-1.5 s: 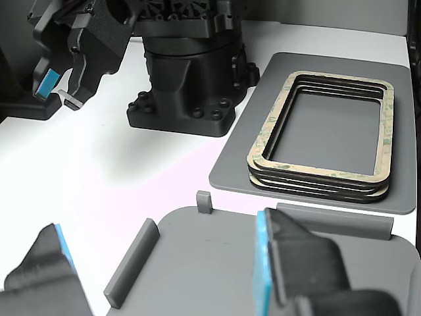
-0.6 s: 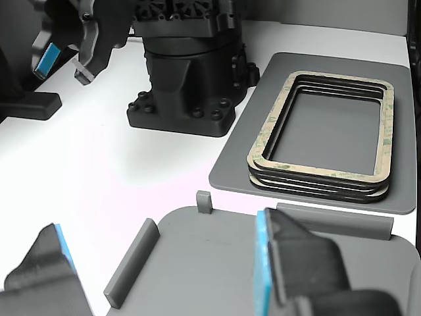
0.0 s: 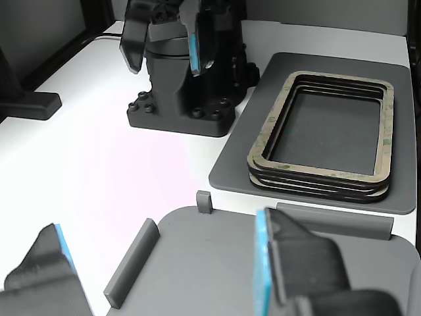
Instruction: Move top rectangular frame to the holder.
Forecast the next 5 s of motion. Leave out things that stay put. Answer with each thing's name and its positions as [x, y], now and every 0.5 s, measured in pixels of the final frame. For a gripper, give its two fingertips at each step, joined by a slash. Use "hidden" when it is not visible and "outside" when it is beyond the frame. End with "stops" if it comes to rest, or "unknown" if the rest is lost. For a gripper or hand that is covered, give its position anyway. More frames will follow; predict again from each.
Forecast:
left gripper: [135, 72]/[197, 73] [204, 102]/[247, 97] [273, 132]/[298, 120] [341, 162]/[348, 144] [347, 167]/[353, 144] [351, 172]/[357, 145] [350, 175]/[356, 148] [349, 180]/[354, 155] [345, 182]/[350, 161] [343, 181]/[346, 165] [342, 181]/[344, 169]

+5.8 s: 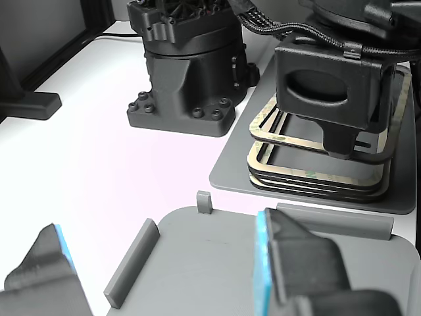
rectangular frame with tan adhesive backing: [339, 103] [356, 122] [372, 142] [339, 186] [305, 229] [277, 266] [274, 275] [272, 278] stops
left gripper: [339, 157]/[342, 147] [292, 165]/[304, 160] [244, 173]/[266, 172] [195, 204]/[216, 206] [146, 235]/[166, 240] [107, 262]/[125, 270] [104, 271]/[122, 279] [104, 273]/[121, 280] [106, 275]/[123, 281] [109, 277]/[126, 283] [110, 279]/[127, 285]

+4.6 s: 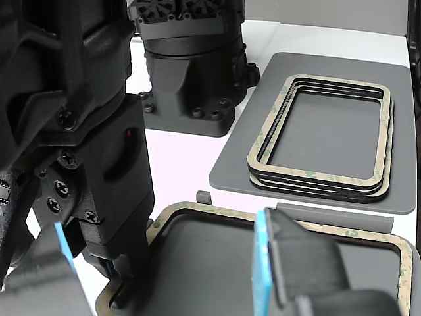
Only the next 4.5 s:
left gripper: [110, 277]/[127, 283] [110, 279]/[127, 285] [111, 280]/[128, 286] [101, 275]/[127, 285] [86, 266]/[124, 282] [71, 257]/[122, 279] [47, 211]/[94, 232] [18, 141]/[50, 156] [12, 99]/[37, 109] [36, 98]/[66, 106]

